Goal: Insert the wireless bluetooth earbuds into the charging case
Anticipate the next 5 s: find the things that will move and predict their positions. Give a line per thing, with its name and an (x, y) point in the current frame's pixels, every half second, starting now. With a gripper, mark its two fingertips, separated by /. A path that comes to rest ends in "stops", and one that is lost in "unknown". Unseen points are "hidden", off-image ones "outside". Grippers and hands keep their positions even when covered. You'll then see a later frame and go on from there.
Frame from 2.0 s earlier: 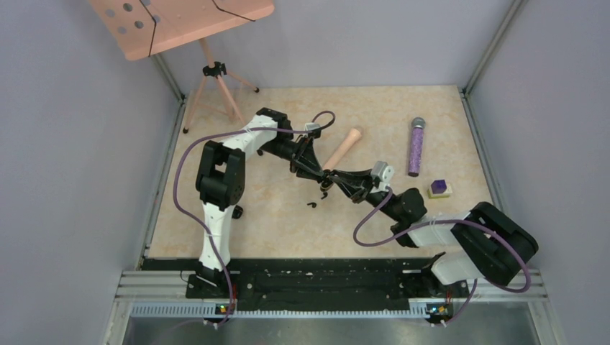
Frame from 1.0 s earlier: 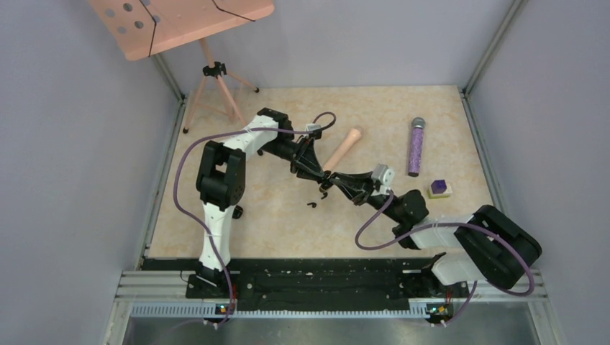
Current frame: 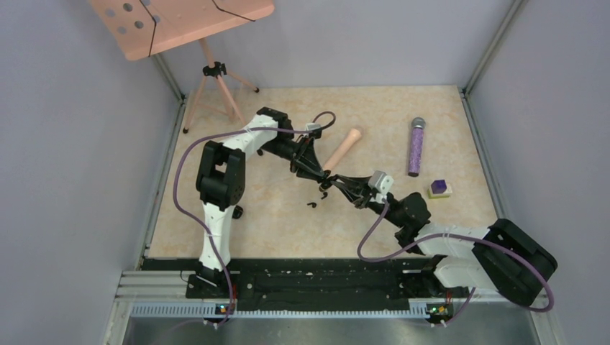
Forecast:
black earbud: (335, 178) (335, 179) (353, 178) (360, 180) (359, 182) (359, 182) (355, 182) (350, 181) (344, 181) (338, 184) (335, 185)
robot's left gripper: (322, 179)/(323, 174) (322, 177)/(322, 172) (321, 179)/(321, 175) (317, 181)/(317, 180) (321, 178)/(323, 179) (320, 183)/(322, 185) (315, 186)/(317, 190) (315, 187)/(317, 191) (317, 187)/(319, 190) stops
robot's right gripper: (333, 178)/(334, 176) (333, 180)/(334, 178) (350, 176)/(352, 174) (358, 180)/(360, 178) (358, 181)/(360, 179) (358, 181)/(360, 179) (356, 180)/(358, 179) (352, 180)/(354, 178) (343, 179)/(344, 177) (336, 184)/(337, 182) (334, 185)/(335, 182)

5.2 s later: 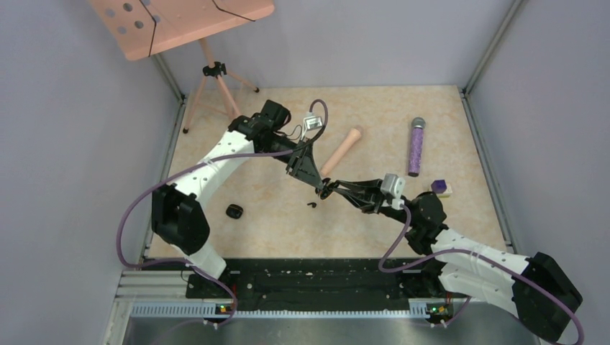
black charging case with gold trim: (325, 189) (326, 188) (327, 188) (328, 188) (327, 187) (327, 185) (328, 182) (328, 179) (326, 179) (323, 178) (320, 176)
black earbud: (335, 185) (333, 183) (334, 183) (335, 183) (334, 183) (334, 182) (336, 179) (337, 176) (337, 172) (333, 172) (329, 170)
robot's left gripper: (322, 187)/(323, 187) (323, 187)/(324, 187) (323, 186)/(323, 185) (324, 185)/(324, 183) (324, 185)/(324, 183) (323, 183)/(323, 181) (325, 179)/(325, 176) (323, 177)/(323, 174) (322, 178)/(322, 174) (318, 175)/(318, 172) (316, 175)/(317, 171)
robot's right gripper: (334, 185)/(335, 182) (333, 184)/(334, 181) (334, 183)/(335, 180) (334, 184)/(335, 181) (332, 185)/(333, 182) (334, 183)/(335, 180) (335, 180)/(336, 177) (337, 176)/(339, 174) (334, 170)/(336, 168) (331, 173)/(332, 170) (326, 170)/(328, 168)

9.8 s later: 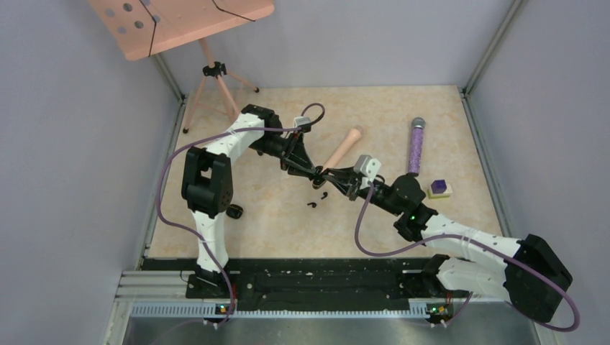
black charging case with gold trim: (319, 177) (318, 176) (318, 176) (318, 177) (318, 177) (318, 177) (319, 176) (321, 169) (325, 174) (330, 157) (326, 152)
robot's left gripper: (315, 175)/(315, 171) (314, 175)/(315, 171) (314, 175)/(314, 171) (314, 175)/(314, 171) (314, 175)/(314, 171) (314, 175)/(314, 171) (313, 175)/(314, 171) (317, 166)/(317, 162) (320, 170)/(322, 167) (328, 154)/(330, 151) (327, 141)/(329, 138)
robot's right gripper: (325, 172)/(326, 170) (323, 171)/(324, 169) (320, 172)/(326, 164) (321, 173)/(328, 162) (322, 175)/(329, 164) (323, 178)/(330, 166) (346, 159)/(359, 152) (362, 171)/(376, 168) (371, 179)/(385, 175) (378, 185)/(392, 180) (378, 186)/(392, 182)

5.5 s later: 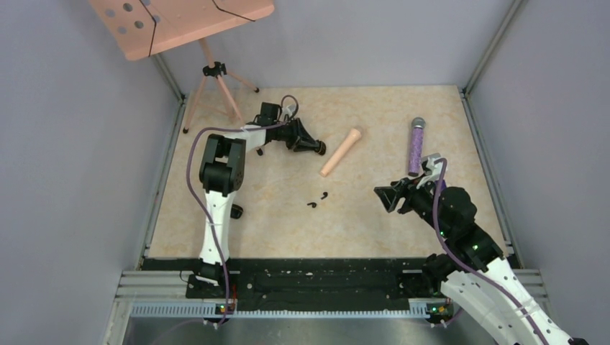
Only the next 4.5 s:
black charging case: (234, 211) (234, 211) (234, 211) (234, 211) hidden (240, 210) (283, 203) (308, 202) (315, 206) (313, 210)
robot's left gripper: (315, 148)/(318, 145) (304, 153)/(313, 147) (291, 152)/(313, 148) (241, 204)/(266, 192) (224, 226)/(243, 207) (231, 216)/(240, 205) (280, 204)/(291, 199) (307, 202)/(318, 203) (312, 205)/(322, 208) (309, 207)/(319, 212)
robot's right gripper: (376, 187)/(390, 182) (370, 188)/(385, 185) (364, 197)/(381, 199) (360, 196)/(376, 198) (355, 203)/(370, 204) (356, 202)/(370, 203) (347, 209)/(361, 211) (331, 194)/(340, 200) (323, 193)/(329, 202) (316, 204)/(321, 212)

